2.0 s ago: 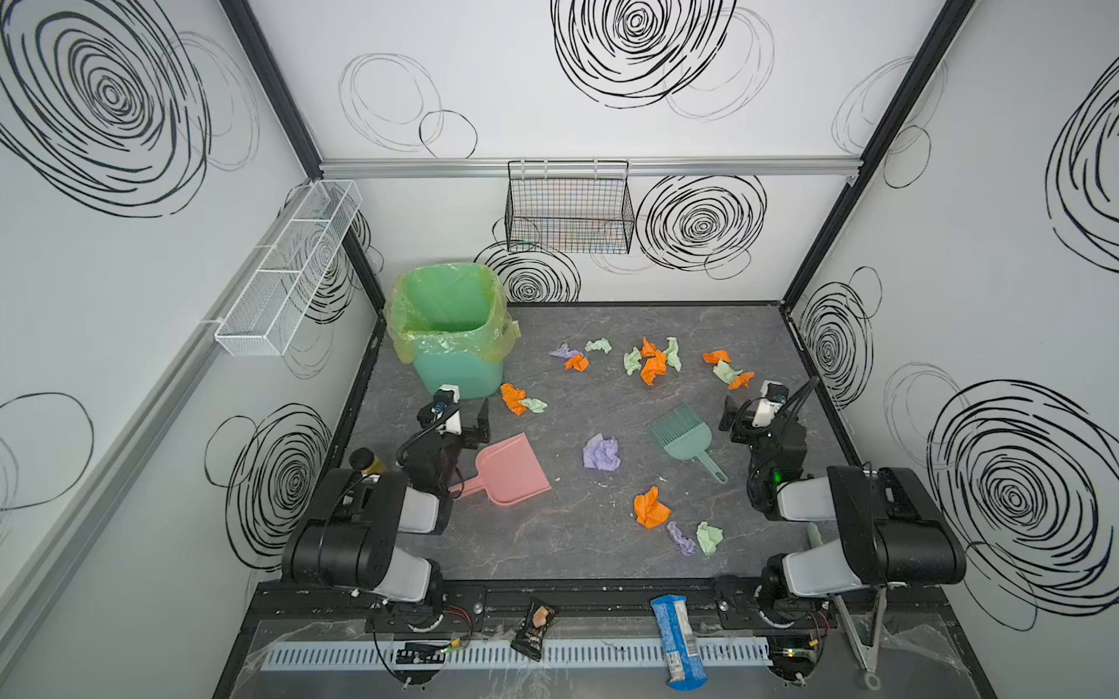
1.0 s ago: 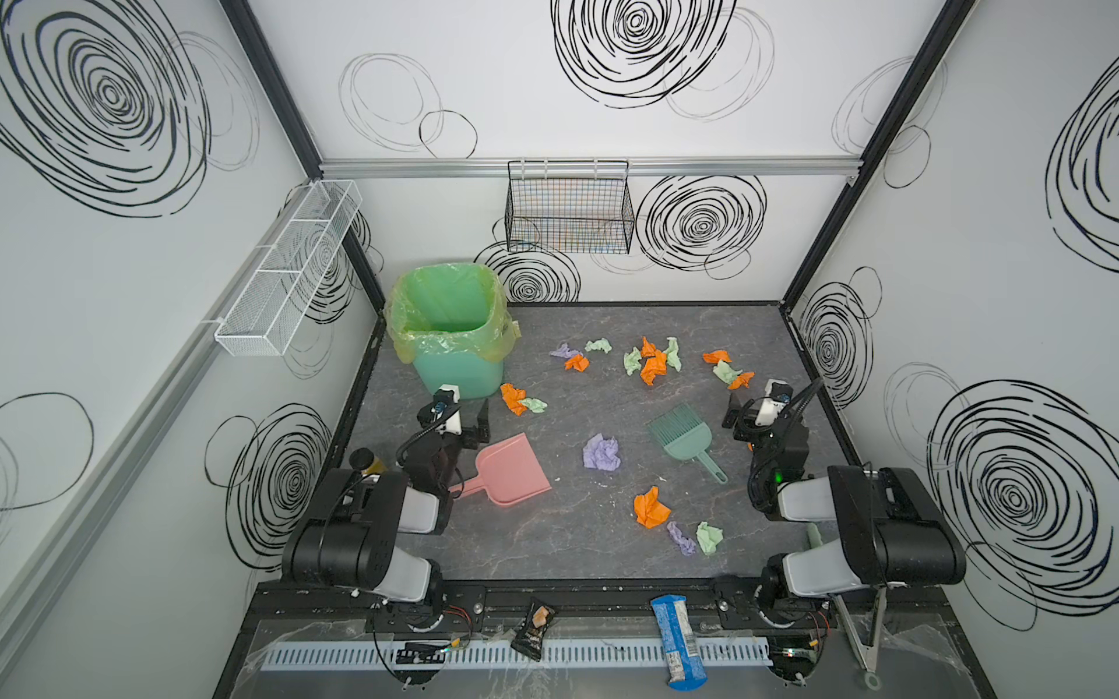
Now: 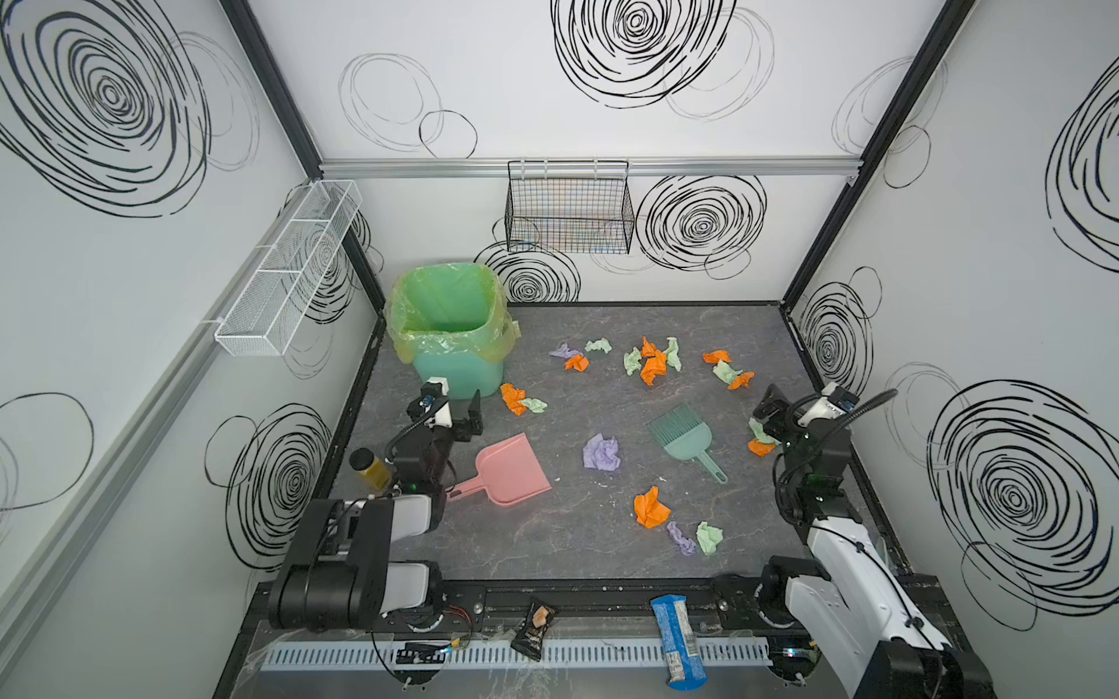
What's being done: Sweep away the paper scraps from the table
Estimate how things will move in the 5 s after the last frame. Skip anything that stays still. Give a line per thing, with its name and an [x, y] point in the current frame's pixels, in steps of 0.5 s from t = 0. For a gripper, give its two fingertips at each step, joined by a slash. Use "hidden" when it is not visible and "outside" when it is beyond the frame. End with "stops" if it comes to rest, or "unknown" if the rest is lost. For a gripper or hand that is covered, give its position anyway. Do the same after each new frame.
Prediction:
green hand brush: [687, 440] [687, 440] [687, 440] [682, 439] [677, 440] [678, 444] [650, 428] [633, 408] [625, 404] [629, 396] [617, 387]
robot's left gripper: [434, 388]/[477, 391] [429, 353]/[474, 361] [449, 377]/[488, 386] [451, 384]/[490, 393] [455, 383]/[492, 394] [490, 380]/[522, 403] [572, 412]/[593, 437] [596, 417]/[612, 425] [613, 411]/[620, 414] [619, 413]/[620, 413] [605, 399]/[607, 399]
robot's right gripper: [772, 385]/[809, 409] [699, 421]/[742, 434] [682, 461]/[722, 476] [677, 463]/[710, 473] [666, 475]/[682, 477] [669, 479]/[677, 481] [648, 468]/[656, 468] [633, 456]/[641, 456] [625, 456]/[633, 455] [627, 452]/[635, 452] [631, 448]/[653, 445]

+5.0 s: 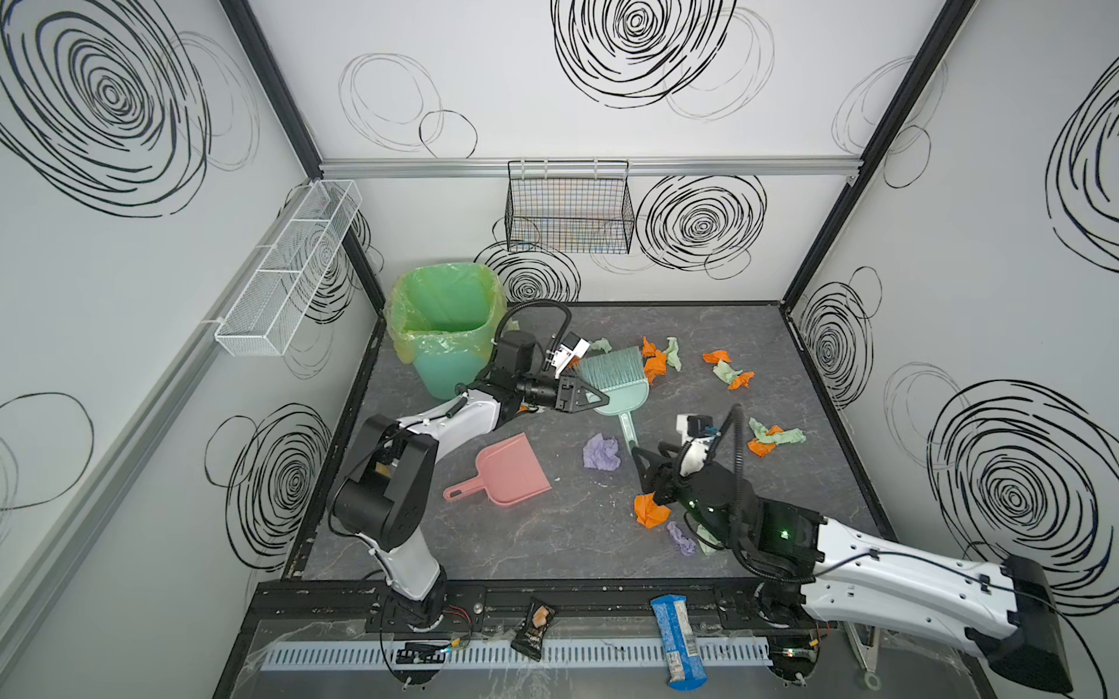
green hand brush: [617, 388] [610, 367] [605, 364] [602, 365] [599, 361] [596, 360] stops
robot's left gripper: [607, 400]/[608, 400] [600, 380]/[600, 378] [594, 378]/[594, 377] [593, 378]/[592, 377] [591, 376]/[591, 375] [588, 373]/[588, 372] stops
robot's right gripper: [627, 448]/[651, 446] [670, 444]/[675, 436] [633, 416]/[637, 412] [614, 396]/[617, 393] [619, 394]/[623, 393] [602, 396]/[604, 395] [601, 391]/[602, 391] [604, 388]/[605, 388] stops

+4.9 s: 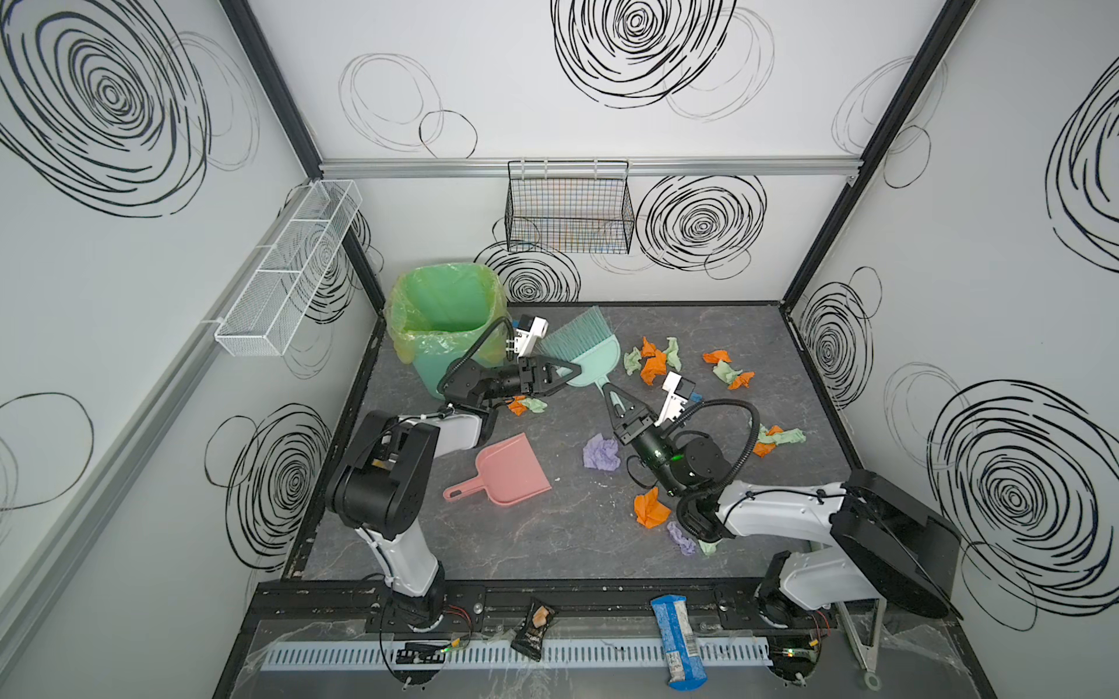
green hand brush: [587, 353] [656, 351] [706, 370] [685, 390] [682, 397] [679, 400] [677, 400] [674, 400] stops
robot's left gripper: [583, 371]/[581, 368] [578, 381]/[574, 374] [583, 377]/[608, 405] [484, 402]/[509, 442] [449, 461]/[467, 501] [462, 470]/[476, 505] [466, 471]/[477, 498] [465, 466]/[476, 491] [468, 466]/[476, 489] [472, 474]/[478, 493] [473, 475]/[476, 487]
robot's right gripper: [603, 381]/[604, 381] [669, 380]/[670, 381] [715, 402]/[716, 403] [696, 412]/[698, 413] [694, 417]/[696, 417] [691, 418]/[693, 419] [689, 417]/[691, 418] [686, 417]/[688, 417] stops

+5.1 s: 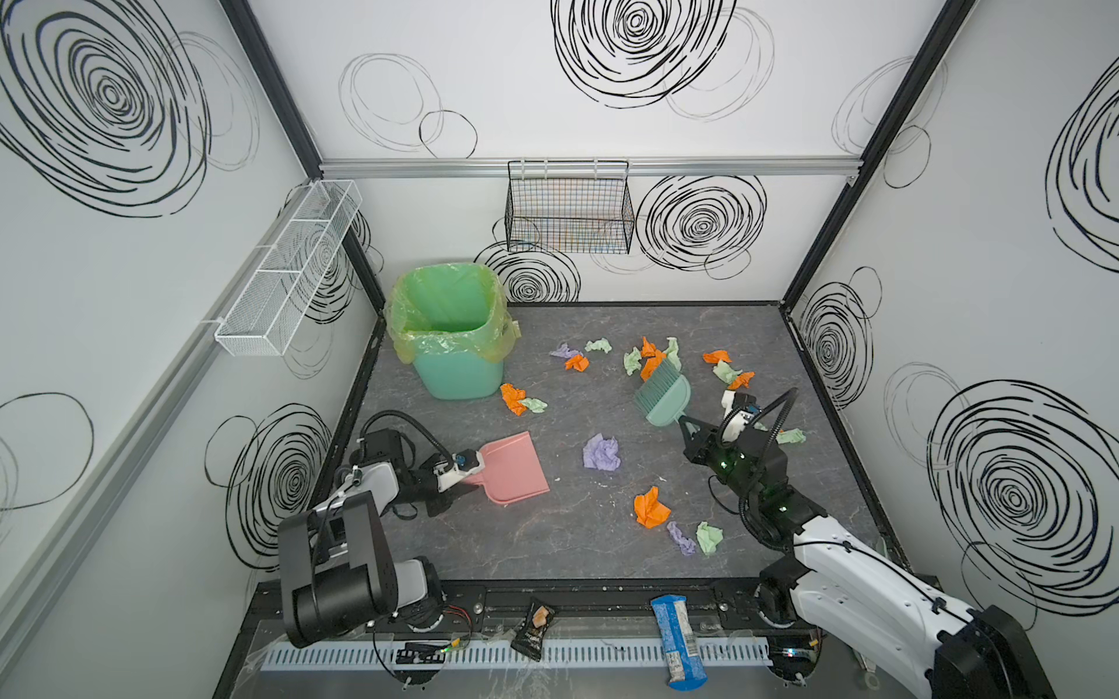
green hand brush: [666, 400] [636, 384] [560, 391] [544, 400] [580, 423] [612, 413] [590, 331] [583, 324] [600, 354] [639, 396] [689, 317]
long orange paper scrap: [512, 398] [512, 398] [512, 398] [517, 401] [551, 421] [593, 434] stops
light green paper scrap: [533, 405] [533, 405] hidden hidden [591, 409] hidden [621, 421] [621, 421] [621, 421] [632, 434] [633, 435]
large purple paper scrap: [601, 453] [601, 453] [601, 453] [601, 453] [601, 453] [622, 458] stops
small purple paper scrap: [565, 351] [565, 351] [565, 351] [565, 351] [565, 351] [565, 351] [565, 351] [568, 353] [591, 369] [629, 415] [633, 418]
small orange paper scrap: [577, 363] [577, 363] [577, 363] [577, 363] [577, 363] [577, 363] [577, 363] [578, 365] [587, 380] [609, 430] [610, 433]
light green paper scrap: [598, 346] [598, 346] [598, 346] [598, 346] [598, 346] [598, 346] [598, 346] [598, 346] hidden hidden [650, 393]
robot's right gripper: [679, 416]/[680, 416] [652, 395]/[654, 396] [577, 382]/[578, 383] [557, 386]/[558, 388] [598, 415]/[599, 416] [638, 414]/[639, 416] [611, 322]/[612, 324] [599, 319]/[600, 321] [619, 349]/[620, 351] [658, 395]/[659, 397] [703, 318]/[705, 319]

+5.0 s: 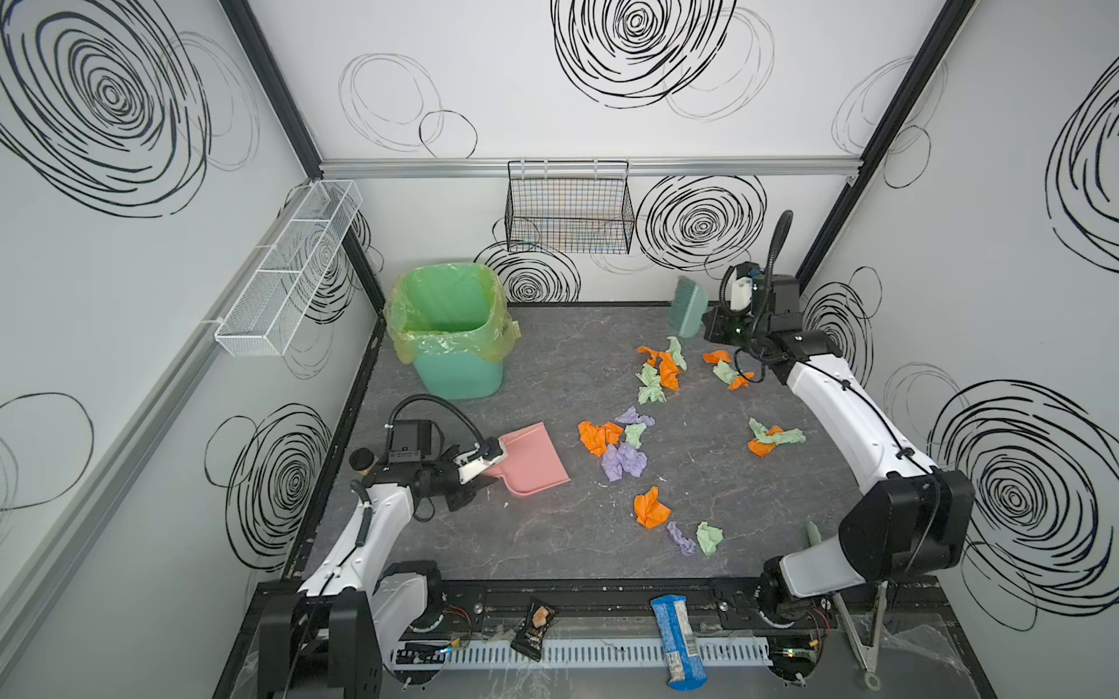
green hand brush: [692, 311] [687, 349] hidden hidden hidden hidden hidden hidden hidden [653, 388] [682, 395]
pink dustpan: [521, 461] [532, 457] [548, 463] [563, 468] [569, 468] [571, 469] [570, 470] [573, 463] [580, 454] [589, 446] [580, 423]
long orange paper scrap: [591, 439] [591, 439] [591, 439] [591, 439] [591, 444] [582, 461] [568, 472] [577, 472] [584, 465] [593, 458] [579, 437]
light green paper scrap: [633, 435] [633, 435] [633, 435] [633, 435] [631, 444] [623, 472] [619, 486] [616, 488] [615, 487] [624, 489] [624, 486]
large purple paper scrap: [622, 461] [622, 461] [622, 461] [622, 461] [624, 471] [628, 499] [628, 510] stops
small purple paper scrap: [633, 418] [633, 418] [633, 418] [631, 418] [619, 435] [600, 477] [596, 479] [598, 475] [607, 471] [619, 477] [599, 496]
small orange paper scrap: [610, 433] [610, 433] [610, 433] [611, 434] [610, 442] [600, 463] [587, 475] [596, 472] [596, 458] [613, 451] [600, 432]
light green paper scrap: [650, 393] [650, 393] [650, 394] [649, 397] hidden hidden hidden hidden hidden [643, 449] [663, 465]
light green paper scrap: [649, 376] [649, 376] [648, 379] [645, 388] hidden hidden hidden hidden [578, 447] [587, 437] [572, 414]
large orange paper scrap: [663, 367] [663, 367] [662, 372] [657, 392] [647, 416] hidden [579, 446] [579, 436] [586, 426] [599, 418] [584, 393]
light green paper scrap: [675, 351] [675, 355] hidden hidden hidden hidden hidden hidden hidden [602, 427] [590, 402]
robot's left gripper: [490, 467]/[495, 479] [504, 461]/[510, 472] [522, 467]/[526, 479] [533, 472]/[537, 484] [540, 469]/[544, 481] [540, 471]/[544, 484] [541, 471]/[545, 483] [543, 470]/[547, 482] [548, 456]/[552, 467] [555, 451]/[558, 464] [540, 425]/[543, 438]
robot's right gripper: [708, 313]/[711, 314] [700, 327]/[702, 325] [683, 323]/[685, 321] [665, 357]/[666, 355] [640, 390]/[641, 388] [609, 424]/[611, 422] [597, 441]/[599, 439] [592, 438]/[594, 436] [606, 424]/[608, 423] [661, 389]/[664, 388] [689, 403]/[692, 403]

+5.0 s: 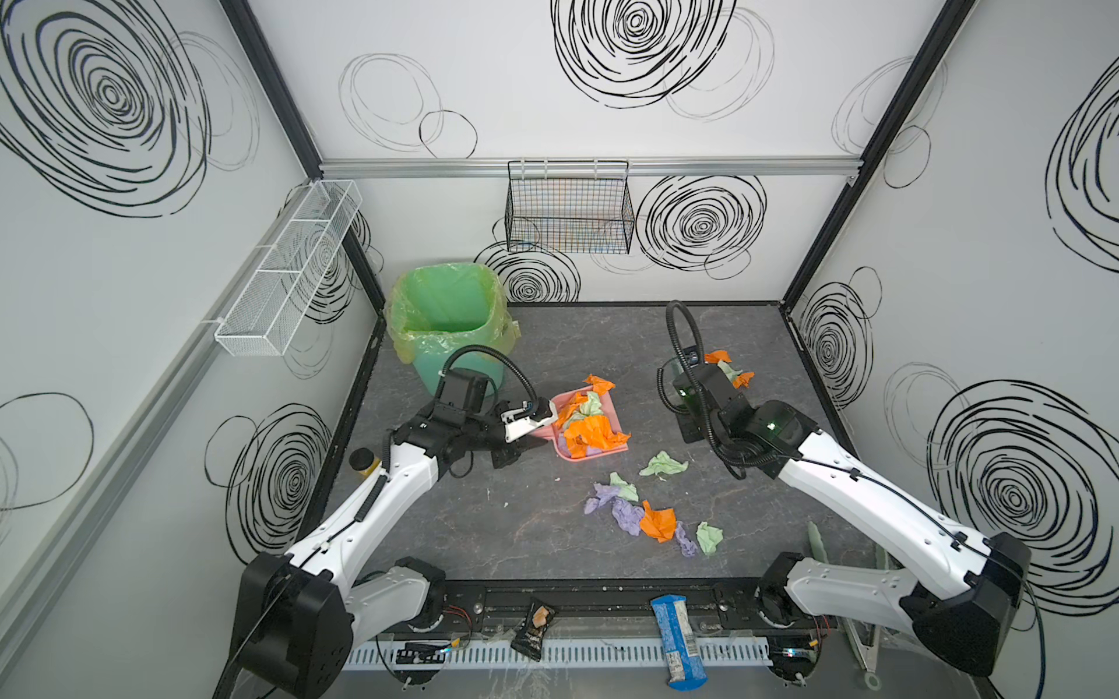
green hand brush: [682, 395] [678, 395] [675, 401] [674, 405] [673, 407] [673, 409] [673, 411] [673, 411] [675, 407] [652, 353] [566, 305]
pink dustpan: [582, 425] [556, 397] [528, 365] [491, 330] [458, 300] [447, 288] [437, 276] [407, 276] [400, 236] [470, 347] [502, 458]
long orange paper scrap: [581, 439] [551, 411] [523, 380] [486, 345] [453, 314] [446, 304] [439, 294] hidden hidden hidden hidden
small orange paper scrap: [601, 433] [575, 407] [550, 377] [514, 340] [481, 308] [472, 299] [463, 290] hidden hidden hidden hidden
light green paper scrap: [573, 416] [547, 386] [522, 357] [485, 323] [453, 295] hidden hidden hidden hidden hidden hidden
large orange paper scrap: [586, 395] [559, 365] [533, 339] [495, 307] [460, 277] [452, 263] [444, 250] hidden hidden hidden hidden
light green paper scrap: [591, 404] [570, 376] [550, 345] [513, 310] [479, 280] [469, 273] [460, 266] hidden hidden hidden hidden
robot's left gripper: [541, 427]/[545, 441] [513, 399]/[517, 414] [487, 370]/[490, 384] [453, 342]/[458, 355] [414, 307]/[420, 318] [387, 292]/[394, 303] [396, 272]/[400, 286] [371, 268]/[372, 283] [362, 237]/[365, 254] [450, 385]/[453, 401] [466, 482]/[469, 496]
robot's right gripper: [689, 401]/[692, 401] [686, 408]/[688, 407] [680, 414]/[683, 413] [677, 417]/[680, 416] [677, 421]/[680, 421] [677, 425]/[680, 424] [677, 424]/[680, 423] [677, 423]/[680, 423] [679, 420]/[682, 419] [669, 355]/[671, 355] [585, 307]/[585, 308]

